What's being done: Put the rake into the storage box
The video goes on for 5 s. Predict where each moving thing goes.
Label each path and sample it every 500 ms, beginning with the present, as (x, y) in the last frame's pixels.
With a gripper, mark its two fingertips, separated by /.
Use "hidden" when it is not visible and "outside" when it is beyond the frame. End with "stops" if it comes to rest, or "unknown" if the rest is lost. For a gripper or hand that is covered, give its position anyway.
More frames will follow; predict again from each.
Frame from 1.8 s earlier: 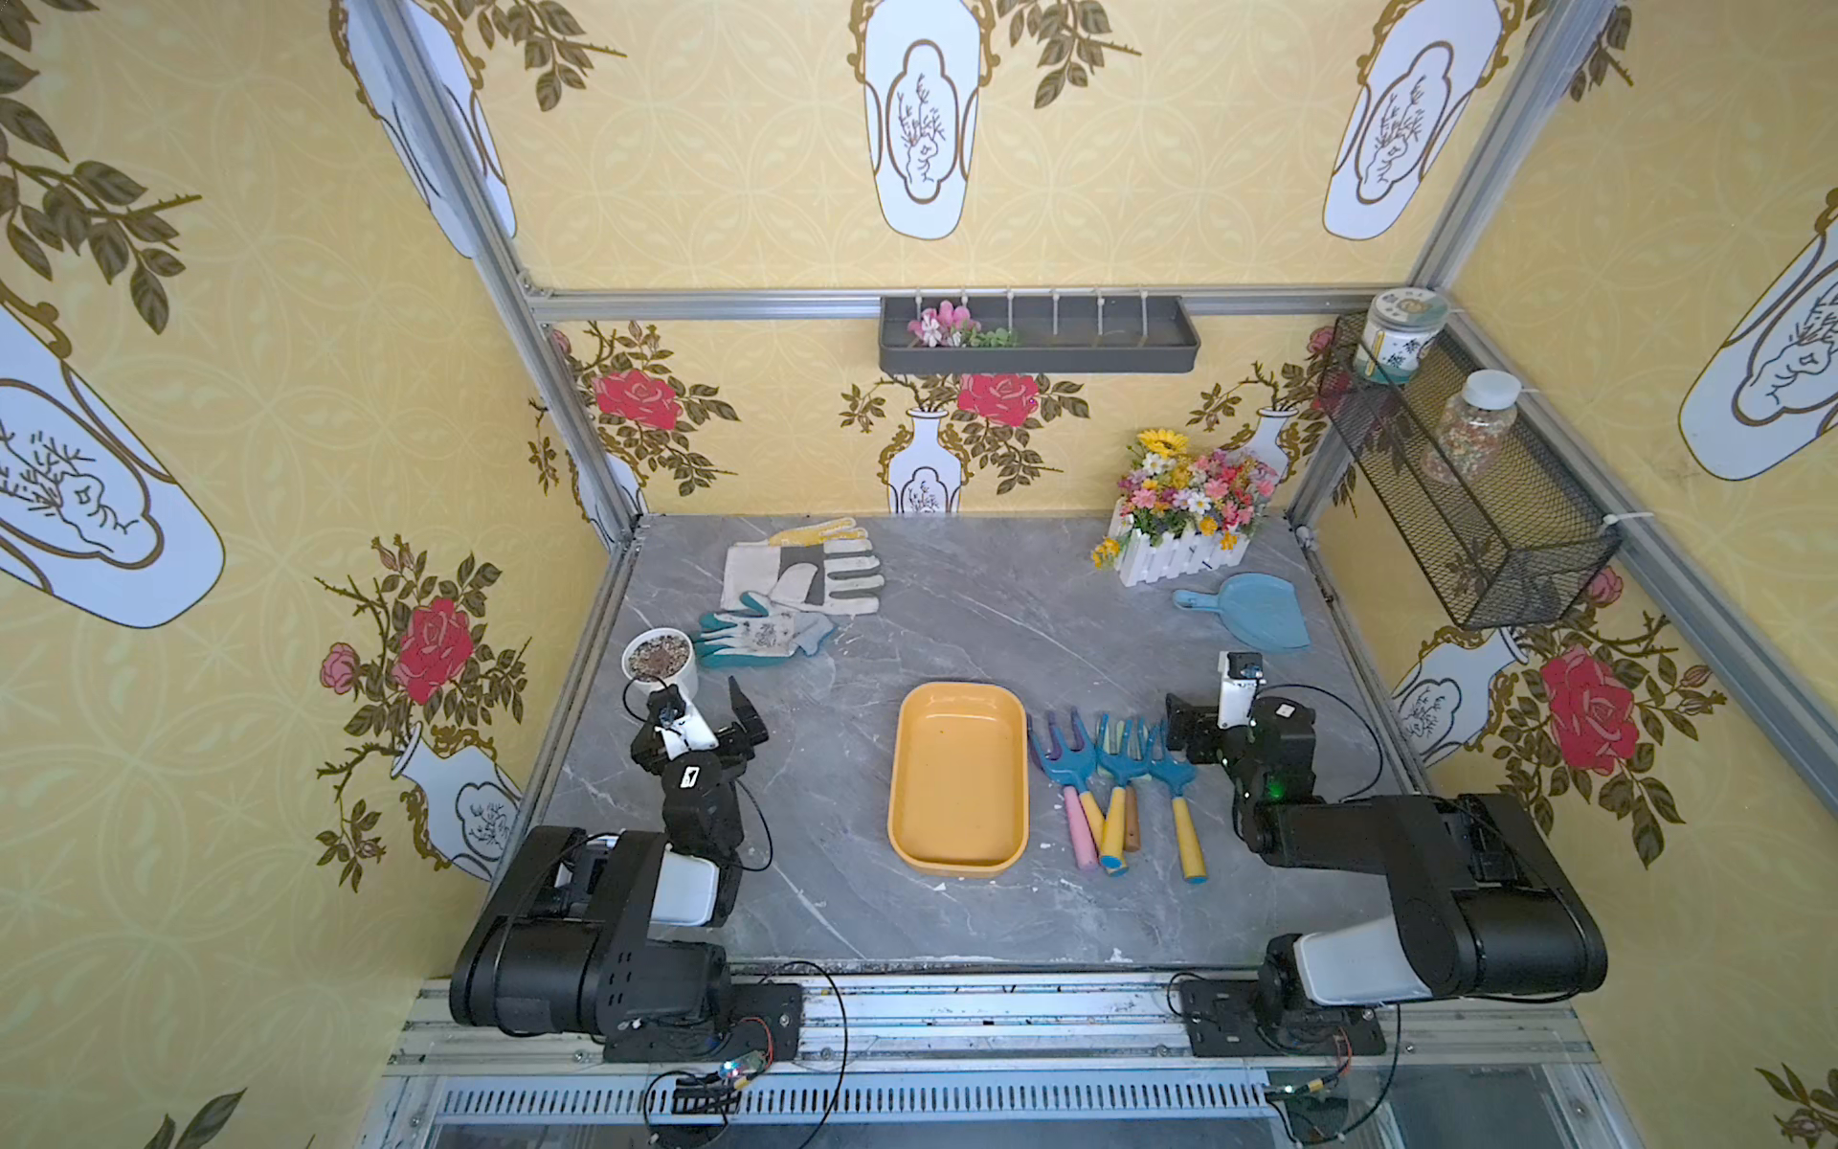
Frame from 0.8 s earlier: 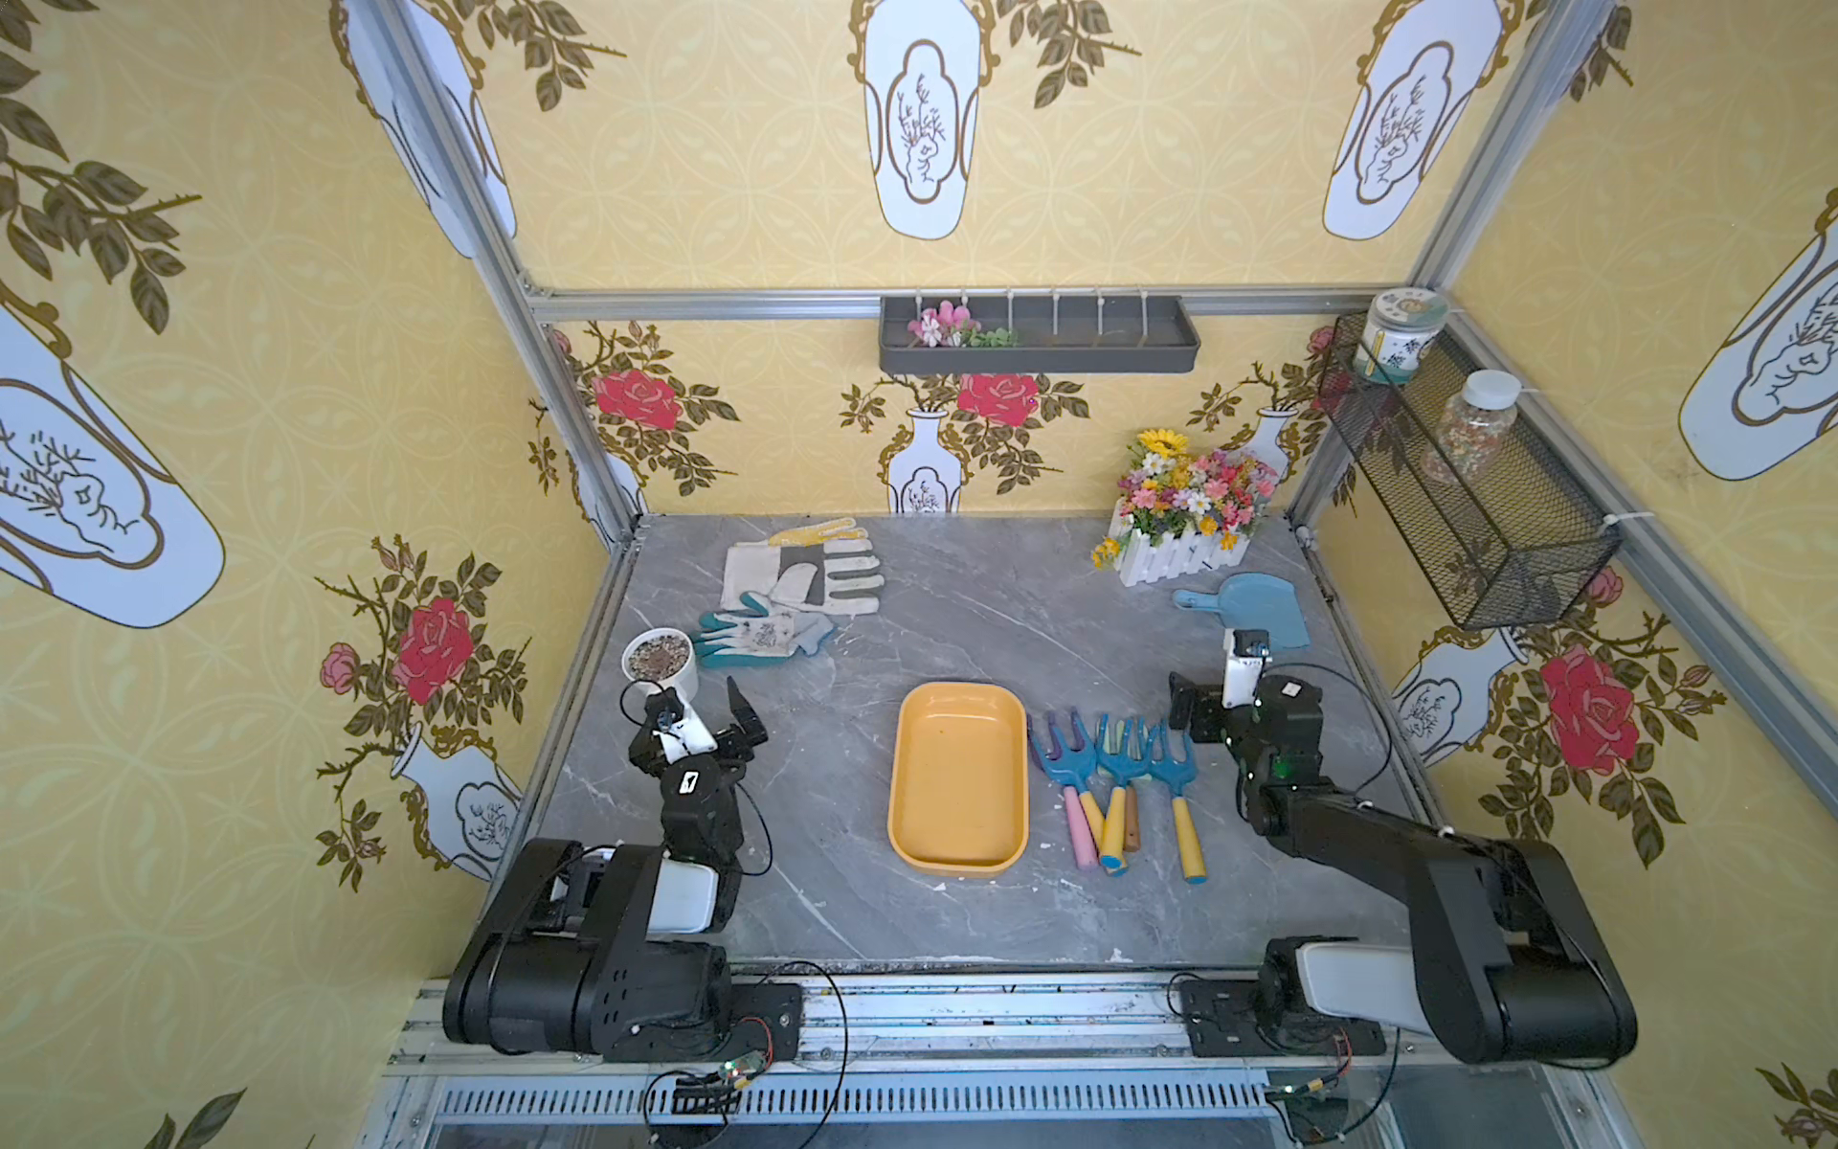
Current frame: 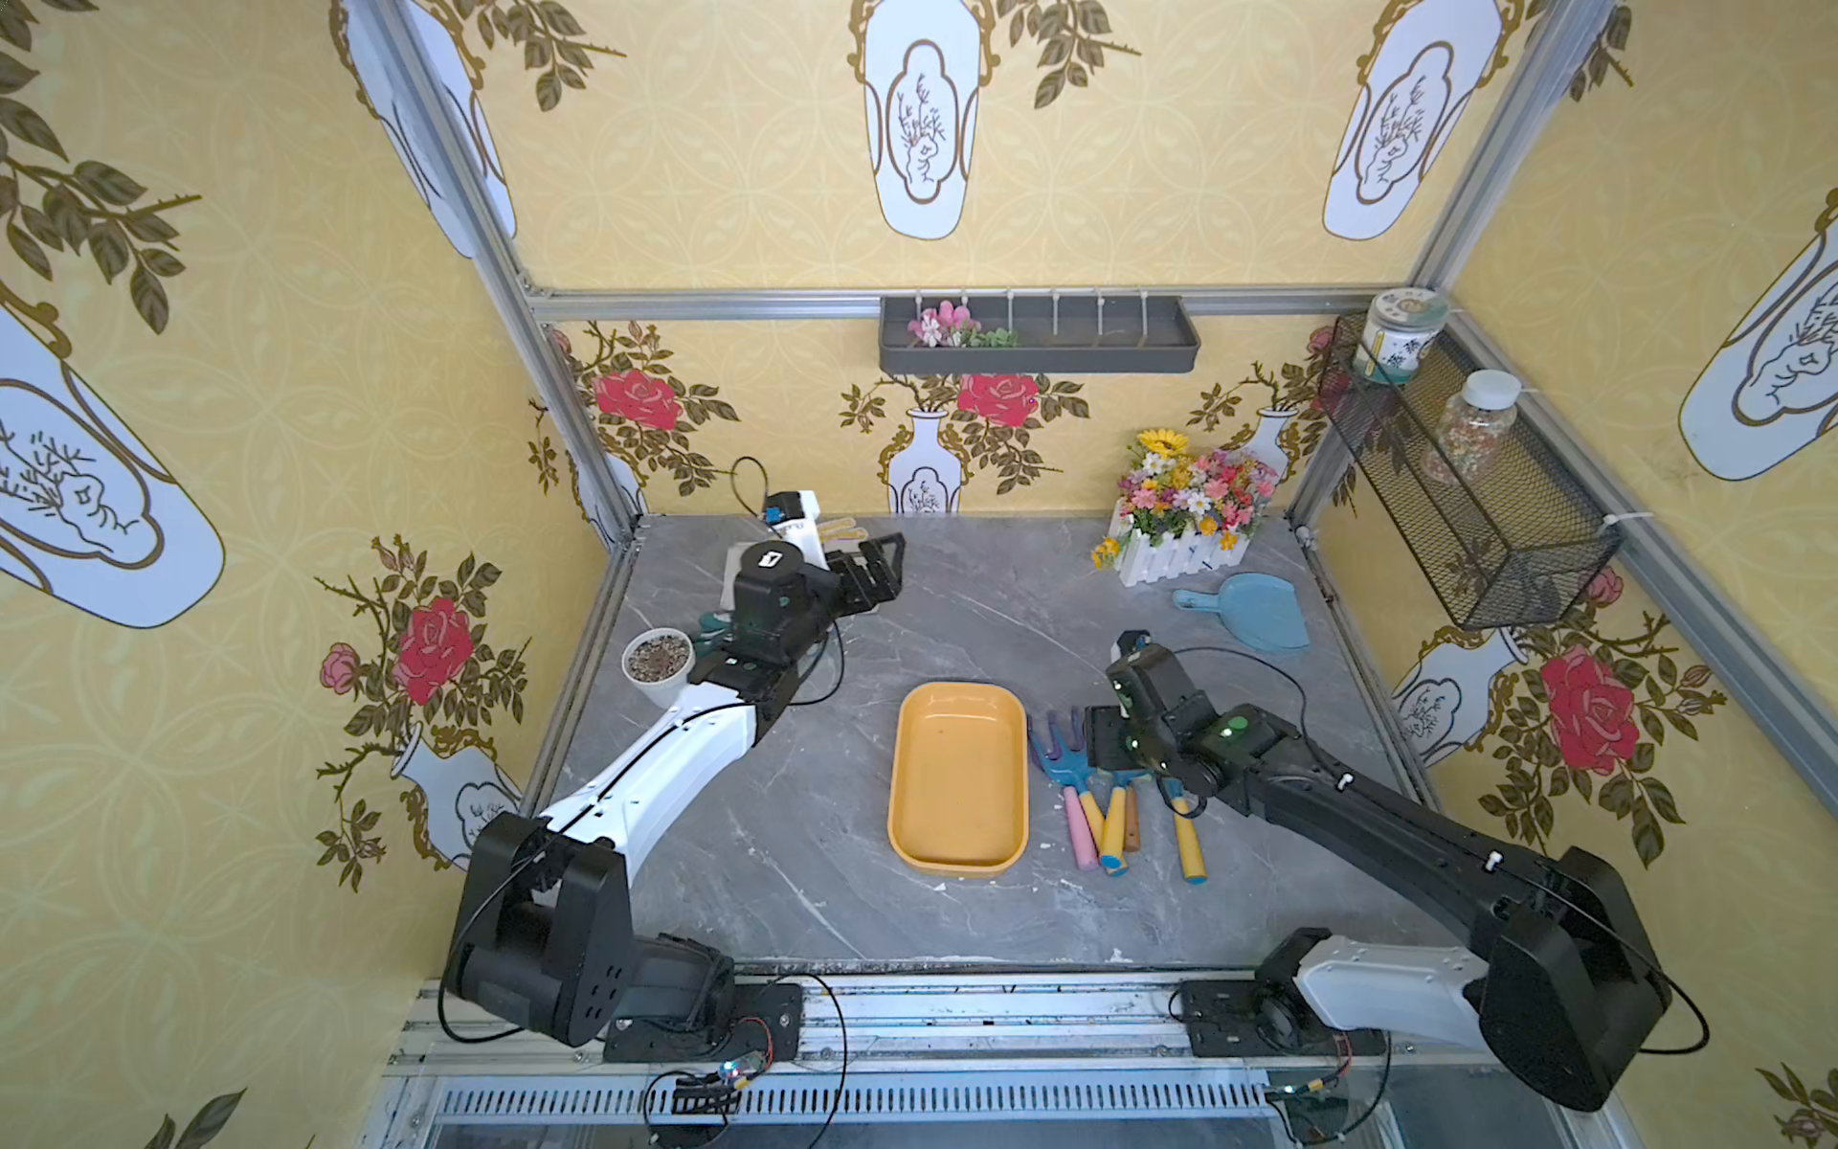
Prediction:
blue rake with yellow handle: (1117, 790) (1117, 791) (1113, 789) (1106, 777) (1102, 766) (1091, 770) (1089, 770) (1093, 757) (1094, 724) (1086, 687) (1068, 677)
robot's left gripper: (839, 549)/(900, 541) (959, 619)/(1027, 619) (958, 612)/(1028, 612) (954, 612)/(1025, 612) (968, 608)/(1038, 608) (969, 608)/(1038, 608) (971, 612)/(1041, 612) (968, 614)/(1037, 616) (980, 612)/(1048, 616) (1010, 623)/(1074, 632) (1022, 635)/(1069, 639)
robot's right gripper: (1085, 728)/(1134, 725) (1077, 808)/(1119, 803) (1089, 830)/(1120, 827) (1100, 821)/(1118, 820) (1094, 811)/(1112, 809) (1077, 813)/(1114, 810) (1082, 805)/(1111, 802) (1100, 814)/(1110, 814) (1091, 761)/(1107, 761) (1072, 730)/(1088, 728) (1053, 721)/(1067, 720)

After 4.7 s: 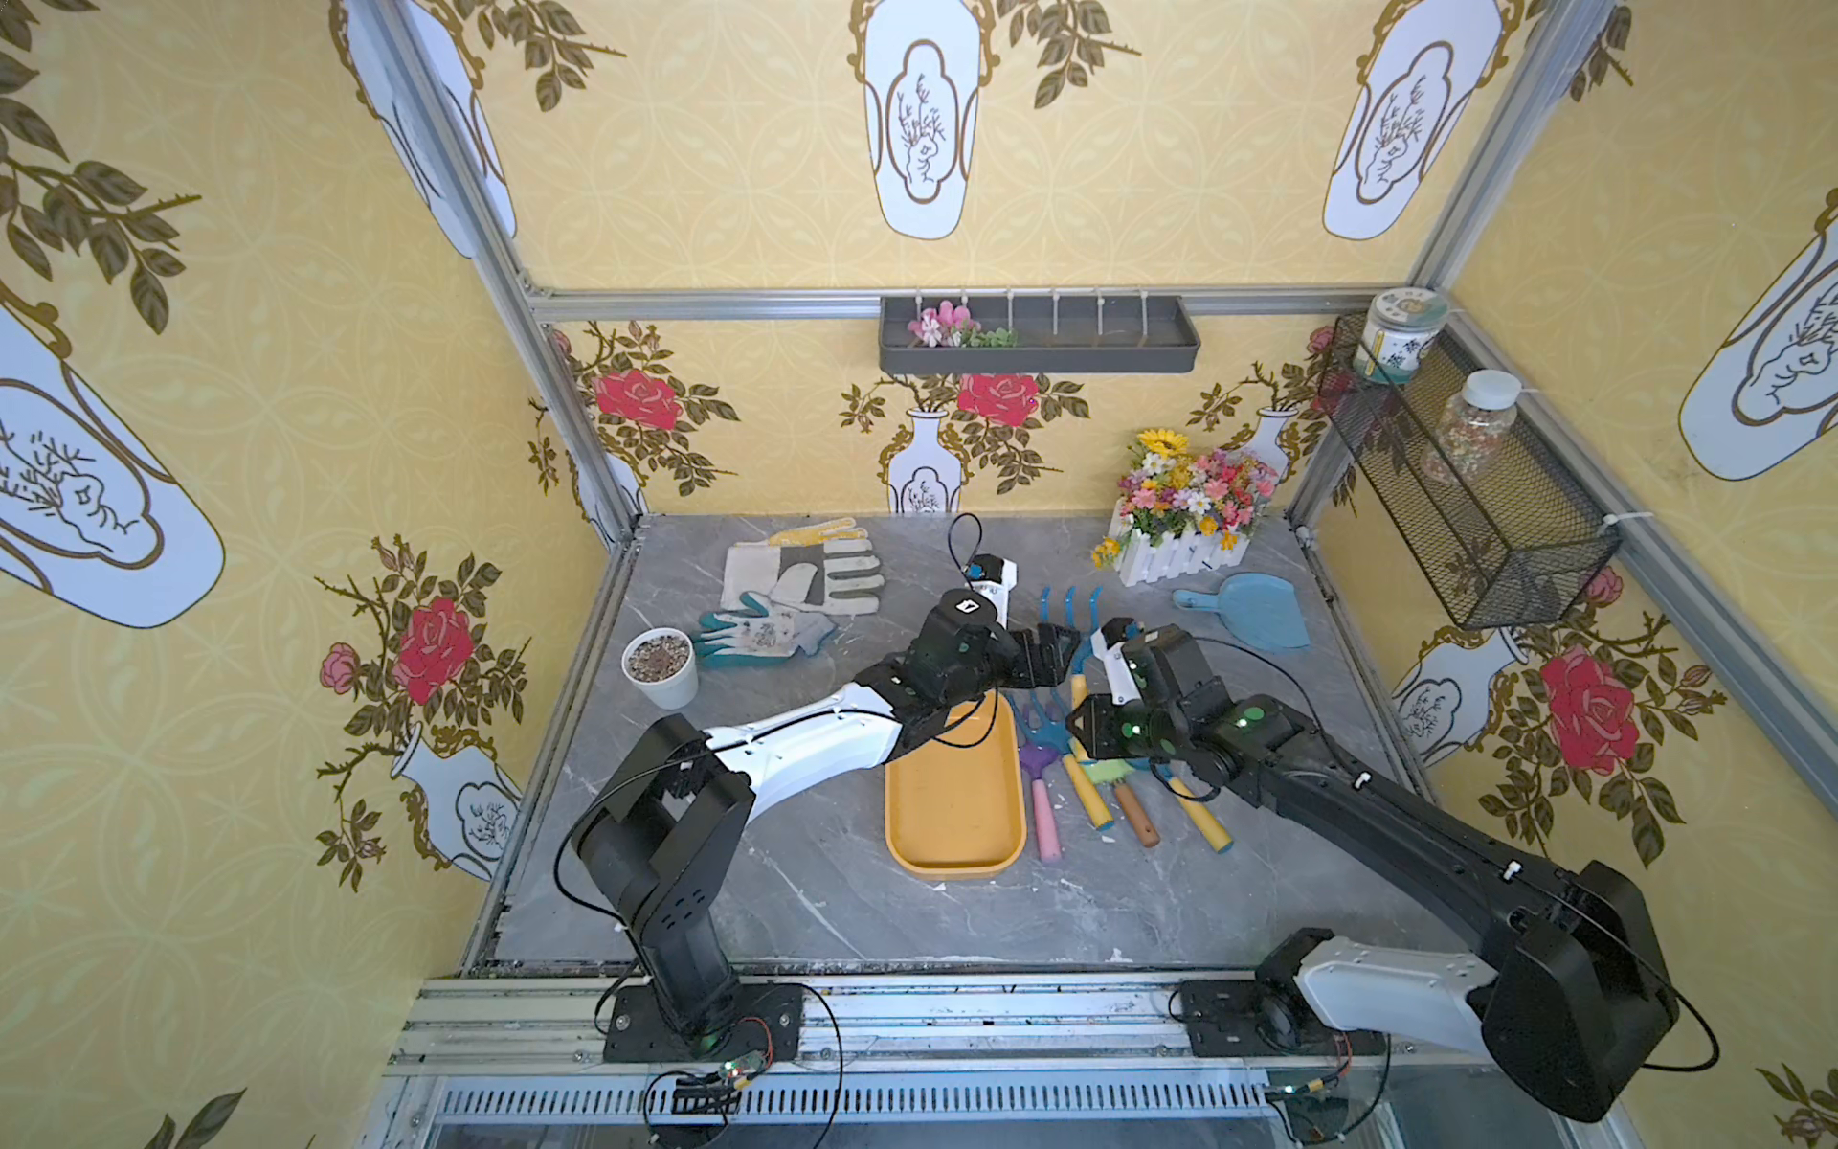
blue rake with yellow handle: (1077, 669) (1062, 682) (1027, 694) (983, 744) (969, 778) (970, 784) (961, 789) stops
blue rake with yellow handle: (1071, 758) (1071, 758) (1071, 758) (1071, 758) (1071, 758) (1071, 758) (1071, 758) (1068, 757) (1067, 744) (1062, 714) (1040, 675)
robot's left gripper: (1017, 629)/(1073, 636) (1036, 636)/(1054, 637) (1023, 643)/(1026, 643) (971, 700)/(975, 700) (967, 732)/(971, 732) (973, 734)/(988, 735) (967, 693)/(996, 693) (958, 674)/(988, 672) (963, 669)/(994, 665) (981, 662)/(1011, 659) (970, 641)/(997, 638)
robot's right gripper: (1068, 722)/(1084, 721) (1050, 734)/(1063, 733) (1037, 727)/(1072, 725) (1039, 722)/(1074, 722) (1046, 725)/(1082, 726) (1049, 749)/(1086, 750) (1053, 768)/(1091, 769) (1060, 784)/(1095, 784) (1066, 783)/(1077, 783) (1061, 747)/(1075, 747) (1035, 708)/(1044, 710)

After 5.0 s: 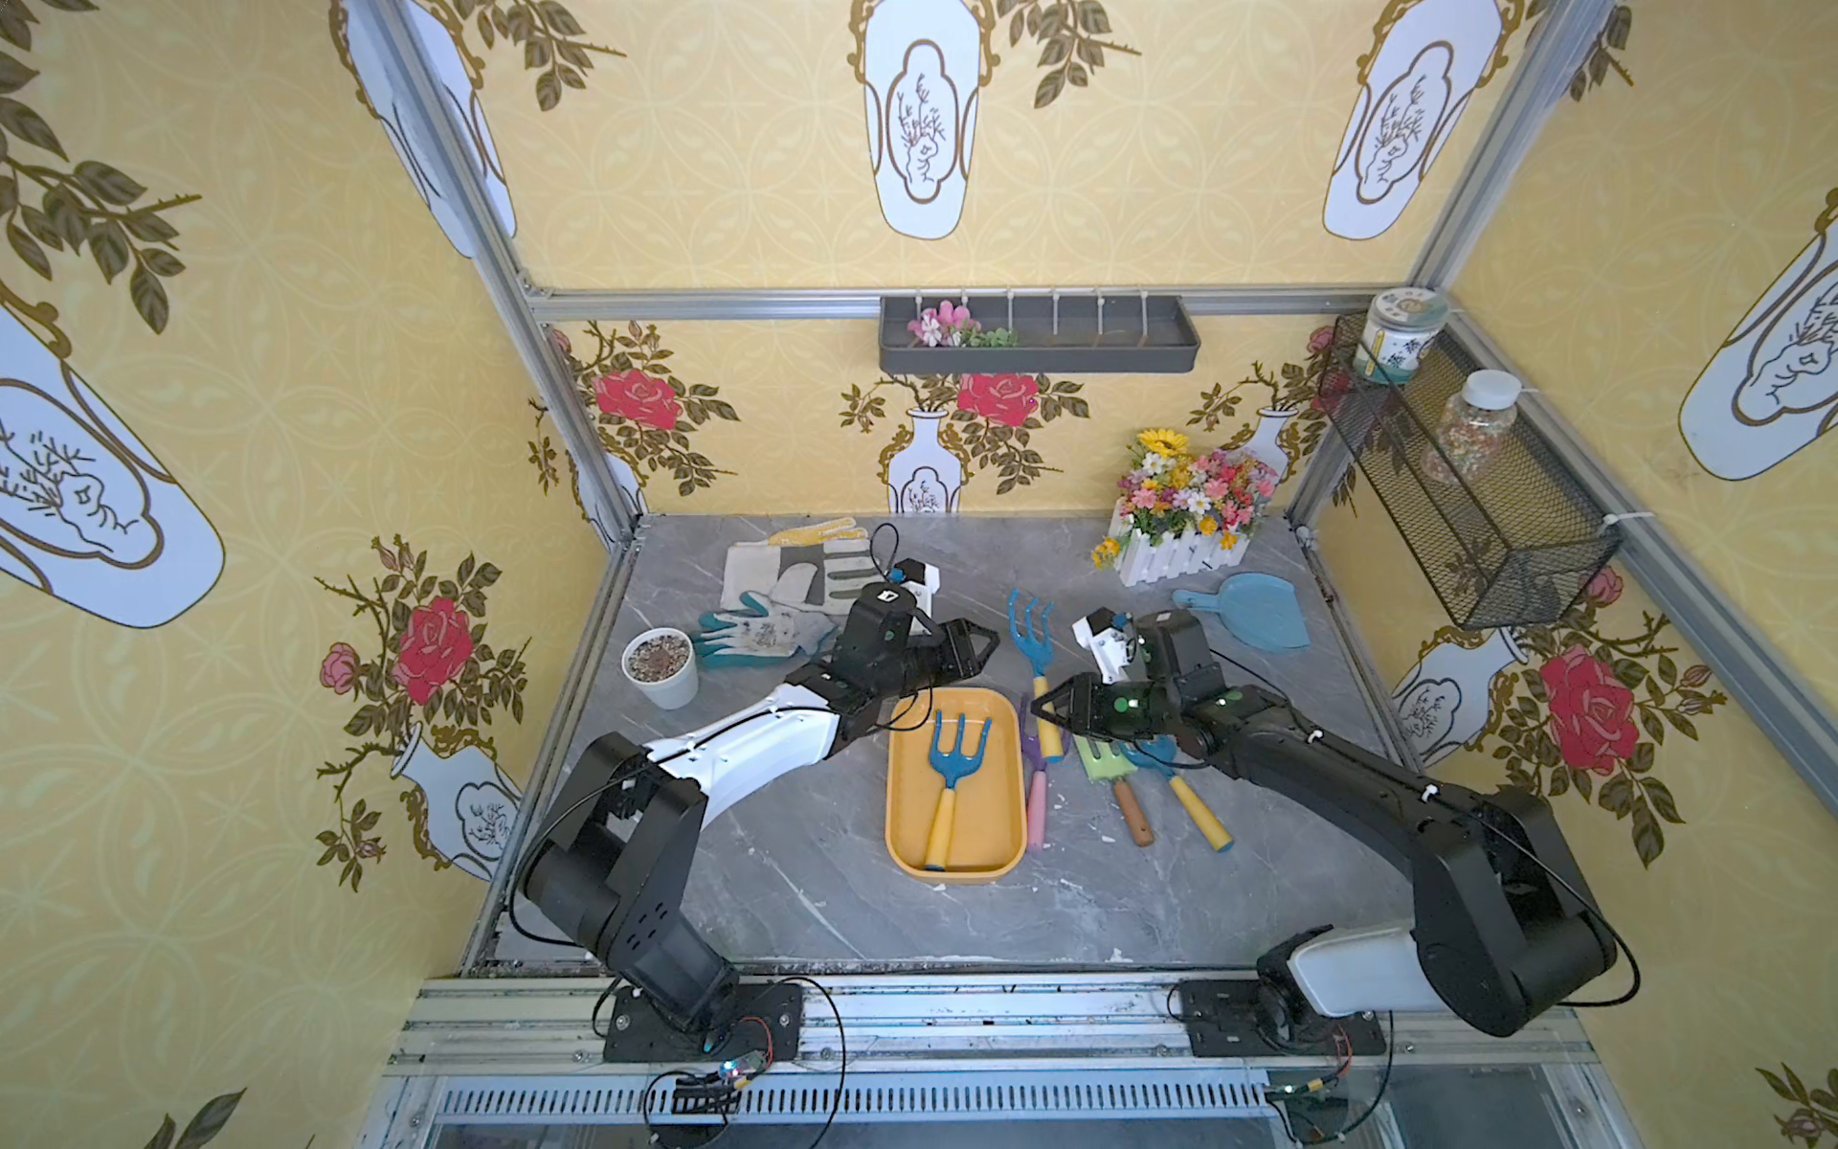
blue rake with yellow handle: (1040, 675) (1043, 649) (1032, 644) (1022, 649) (1014, 655) (1008, 661) (994, 665) (995, 678) (1002, 692) stops
robot's left gripper: (970, 641)/(997, 638) (996, 655)/(1014, 651) (1005, 652)/(1020, 649) (999, 644)/(1013, 641) (1004, 651)/(1018, 648) (1024, 652)/(1029, 651) (982, 645)/(993, 646) (994, 669)/(1005, 671) (1005, 679)/(1016, 682) stops
robot's right gripper: (1035, 708)/(1044, 710) (1037, 678)/(1039, 684) (1025, 662)/(1023, 667) (1021, 682)/(1019, 686) (1012, 688)/(1011, 691) (1001, 694)/(1003, 696) (1011, 676)/(1031, 677) (1029, 657)/(1055, 659) (1018, 641)/(1041, 643) (1002, 640)/(1021, 642) (1003, 643)/(1006, 643)

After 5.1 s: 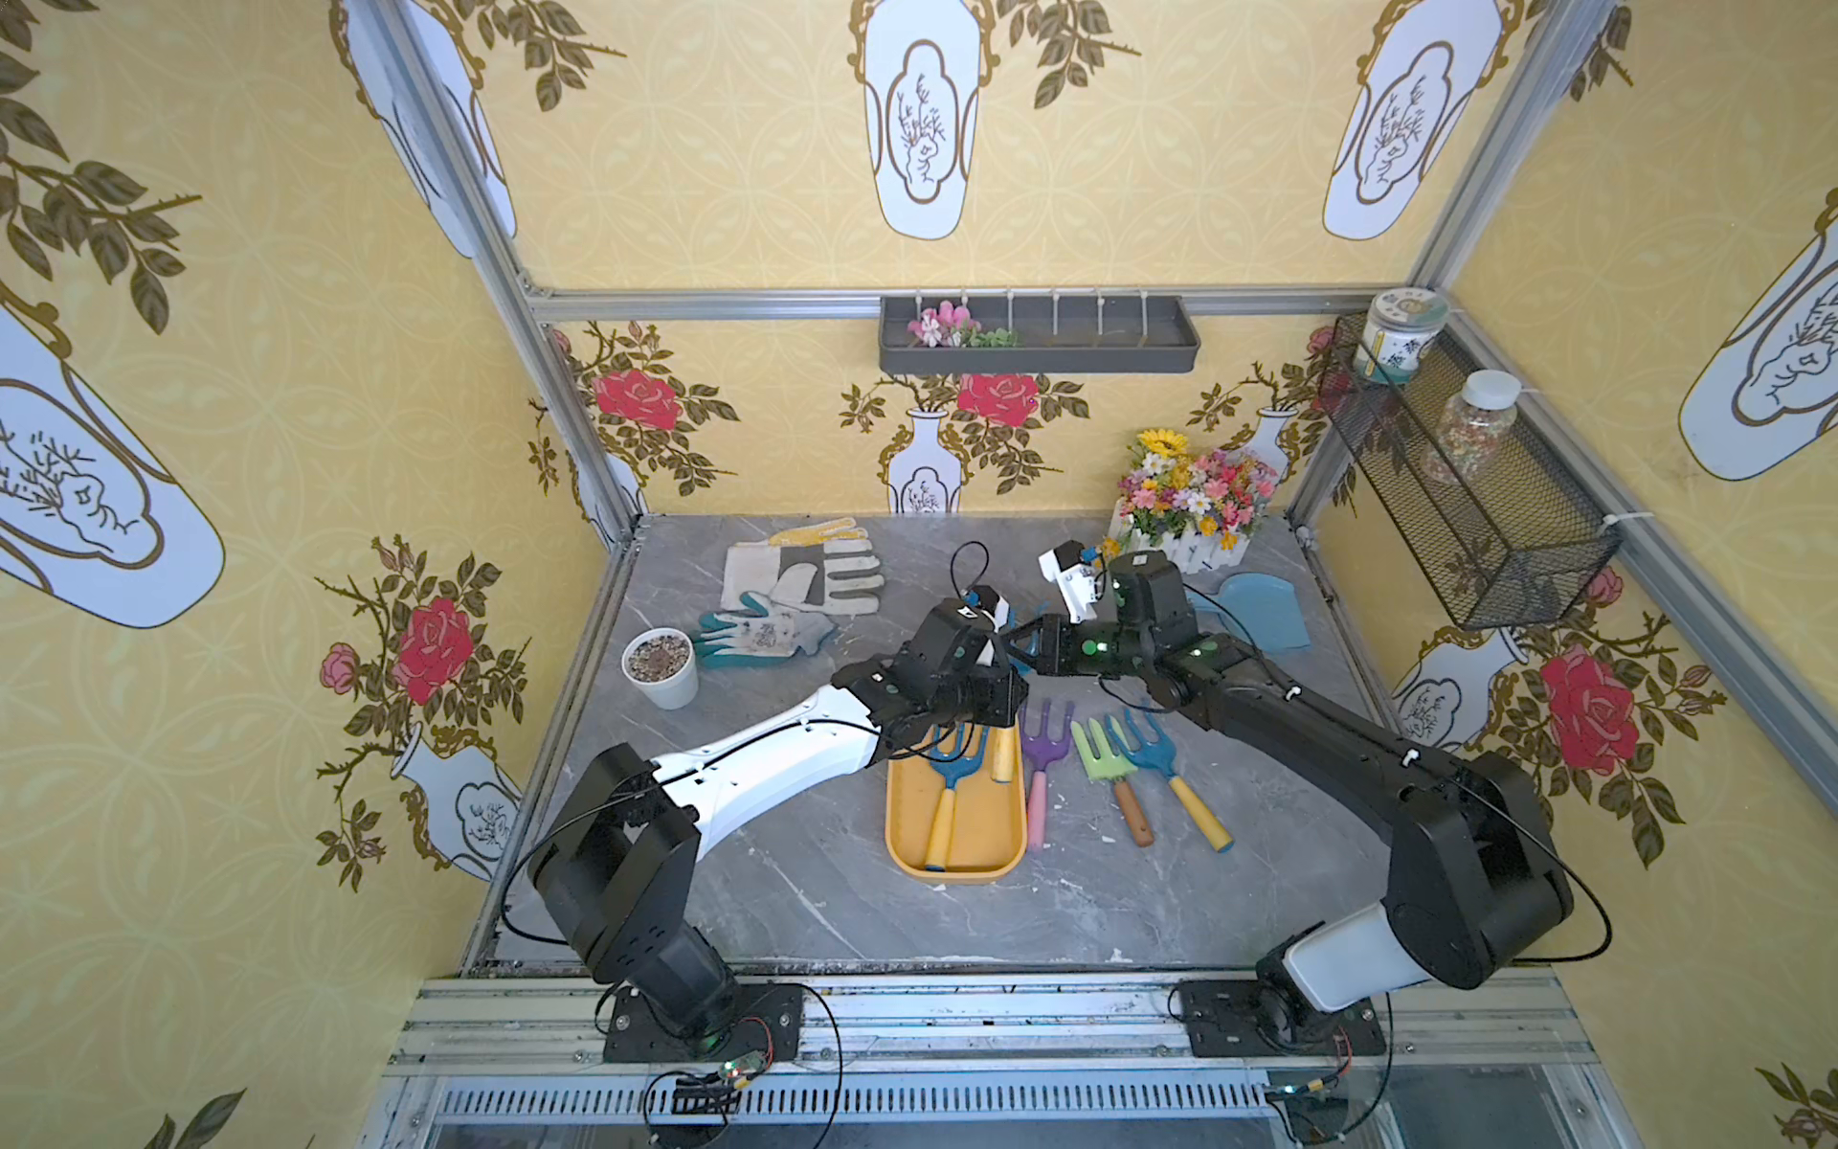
blue rake with yellow handle: (1008, 698) (1014, 715) (999, 767) (989, 778) (976, 788) stops
green rake with wooden handle: (1114, 778) (1114, 778) (1114, 778) (1114, 778) (1114, 778) (1114, 778) (1114, 778) (1114, 778) (1114, 778) (1088, 735) (1062, 692)
robot's left gripper: (1009, 682)/(1025, 686) (997, 658)/(1024, 666) (951, 627)/(980, 629) (960, 633)/(989, 635) (964, 636)/(990, 637) (963, 634)/(991, 636) (972, 627)/(1001, 628) (975, 625)/(1007, 627) (978, 624)/(1010, 625) (979, 621)/(1013, 622) (992, 619)/(1029, 621)
robot's right gripper: (1002, 643)/(1005, 643) (1008, 662)/(1011, 662) (986, 712)/(989, 712) (976, 725)/(979, 725) (967, 744)/(971, 744) (968, 746)/(981, 744) (1028, 713)/(1048, 712) (1095, 764)/(1127, 768) (1114, 805)/(1138, 807) (1092, 785)/(1107, 786) (1056, 718)/(1068, 719)

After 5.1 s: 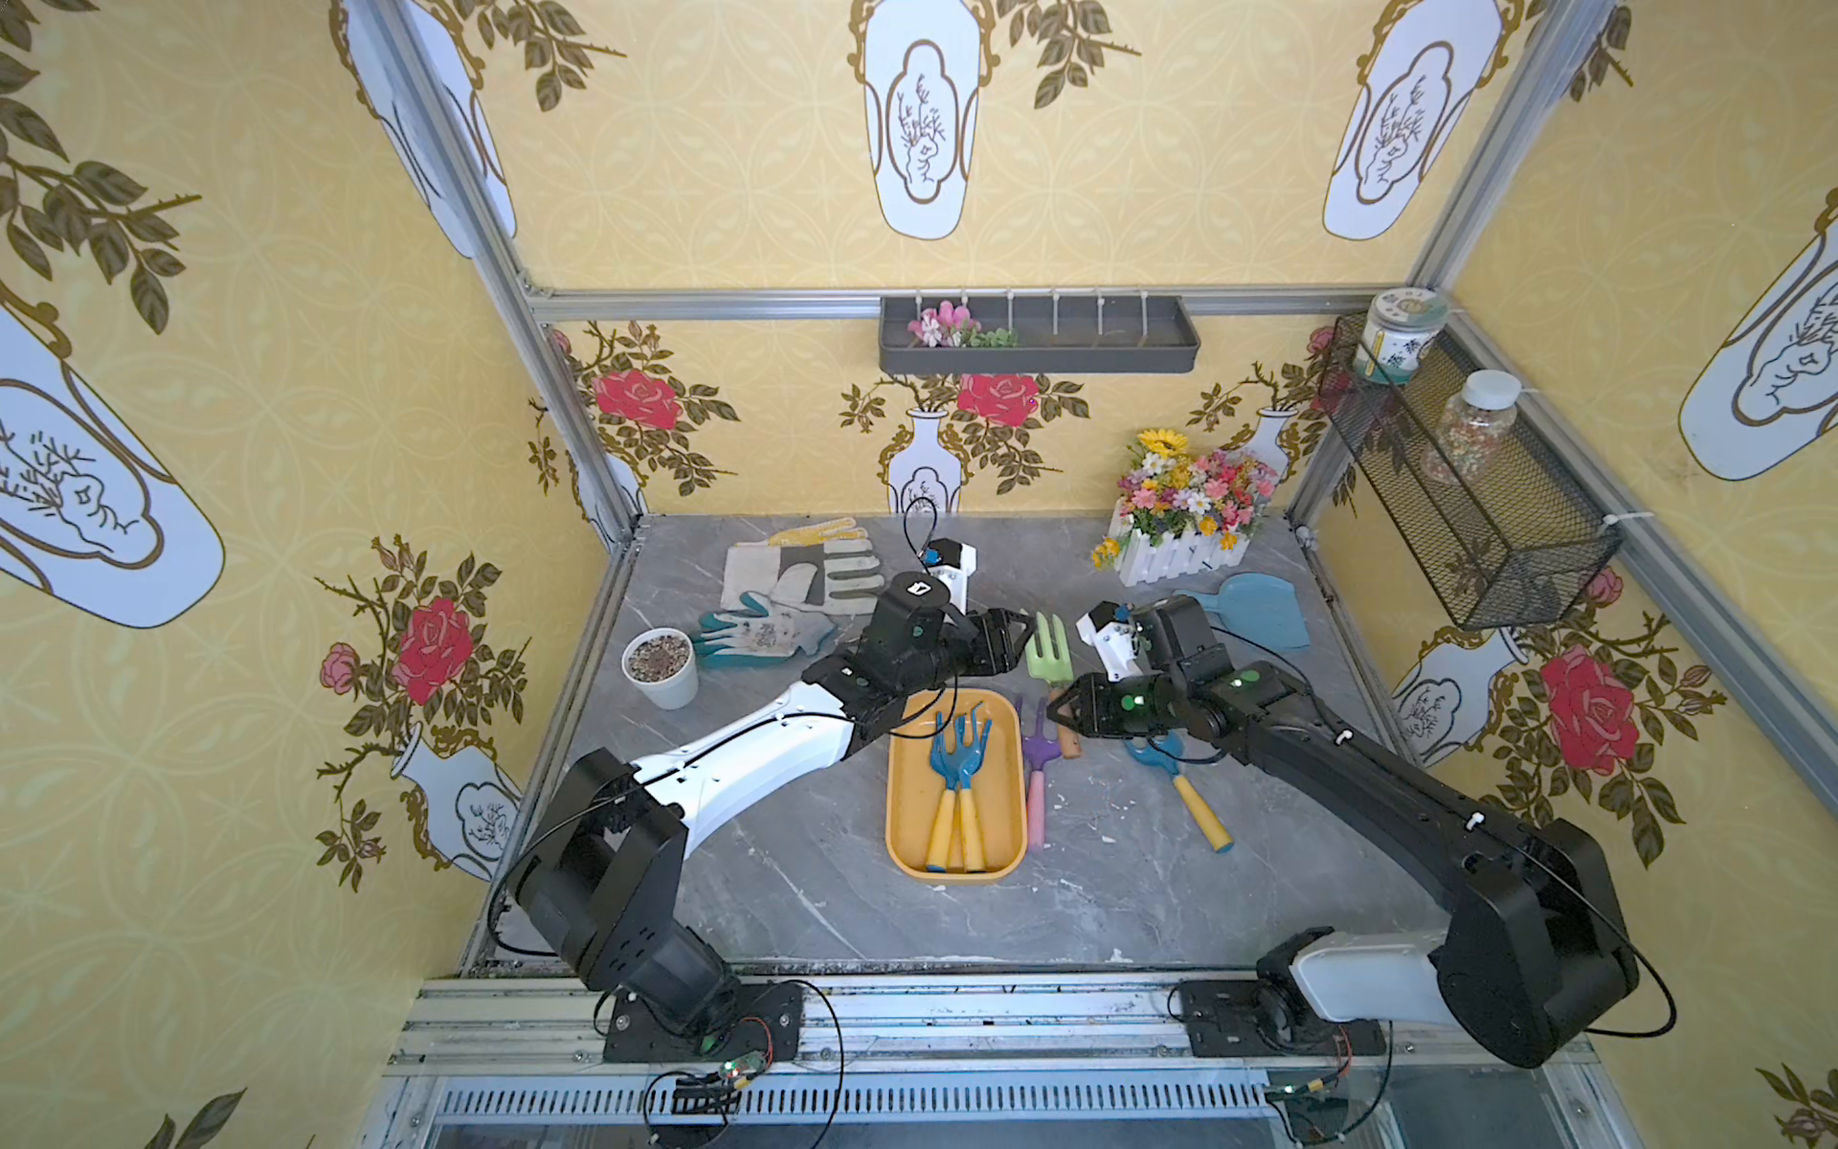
purple rake with pink handle: (1040, 770) (1040, 770) (1040, 770) (1040, 770) (1040, 770) (1039, 770) (1037, 770) (1035, 770) (1039, 769) (1065, 765) (1084, 757)
green rake with wooden handle: (1057, 684) (1020, 705) (984, 726) (948, 747) (931, 771) (915, 787) (899, 796) stops
robot's left gripper: (994, 620)/(1031, 623) (1004, 634)/(1035, 636) (1013, 633)/(1017, 633) (950, 700)/(953, 701) (928, 732)/(931, 733) (916, 749)/(930, 751) (915, 678)/(958, 682) (919, 643)/(964, 644) stops
robot's right gripper: (1050, 711)/(1062, 712) (1026, 703)/(1037, 703) (1016, 703)/(1039, 701) (1029, 694)/(1054, 695) (1033, 704)/(1058, 705) (1036, 709)/(1061, 710) (1035, 729)/(1063, 730) (1021, 776)/(1052, 773) (1012, 801)/(1042, 793) (1036, 804)/(1062, 795) (1081, 785)/(1092, 785)

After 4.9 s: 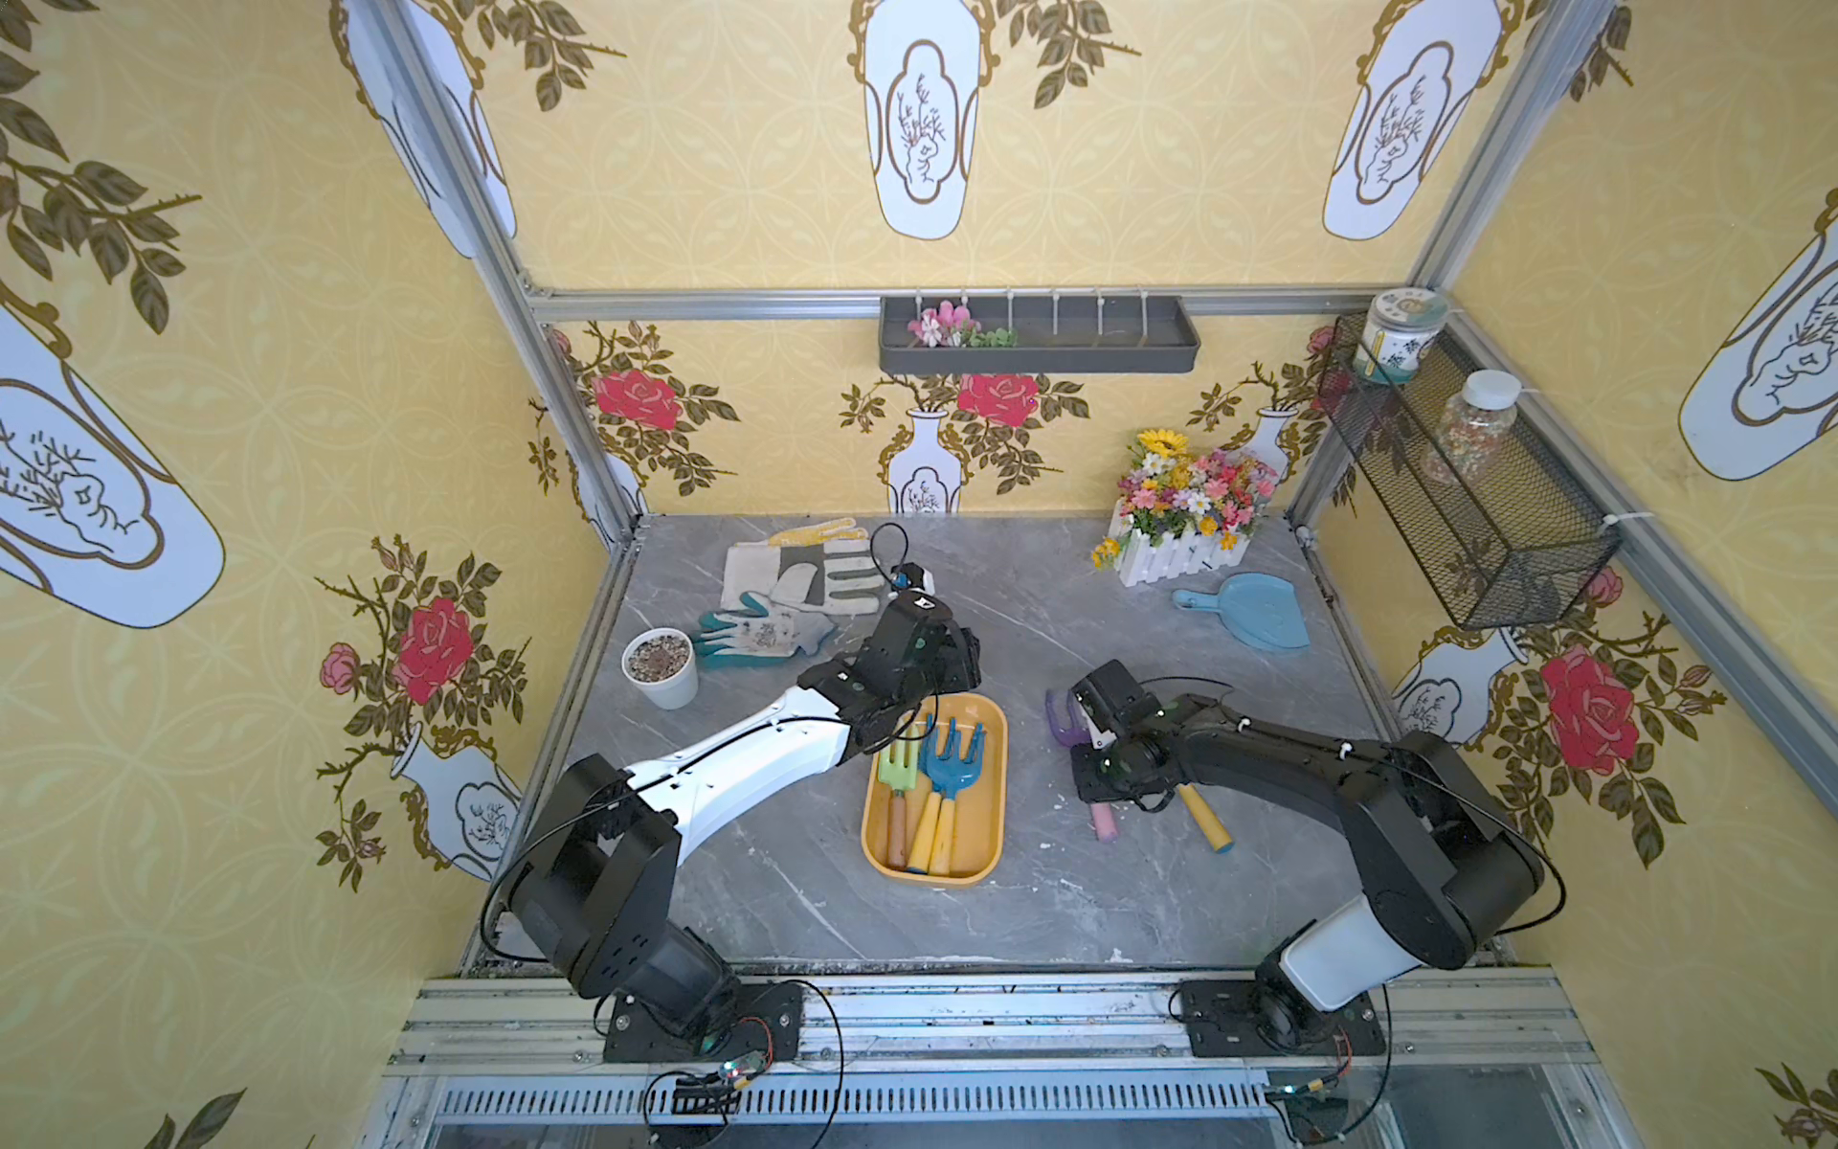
purple rake with pink handle: (1086, 761) (1076, 731) (1061, 679) (1053, 671) (1050, 664) (1012, 688) (944, 740) (952, 776) (969, 800) stops
robot's left gripper: (931, 644)/(975, 644) (944, 646)/(989, 646) (1013, 647)/(1049, 653) (1026, 651)/(1056, 657) (1047, 644)/(1061, 648) (1027, 652)/(1035, 654) (946, 723)/(956, 724) (963, 763)/(973, 763) (973, 792)/(982, 793) (975, 773)/(1007, 778) (973, 720)/(997, 724)
robot's right gripper: (1085, 785)/(1095, 784) (1075, 742)/(1085, 745) (1056, 697)/(1062, 700) (1048, 686)/(1050, 689) (1041, 681)/(1042, 684) (1037, 671)/(1039, 679) (1036, 680)/(1044, 689) (1035, 689)/(1045, 698) (1035, 696)/(1046, 705) (1037, 700)/(1048, 709) (1023, 722)/(1035, 728)

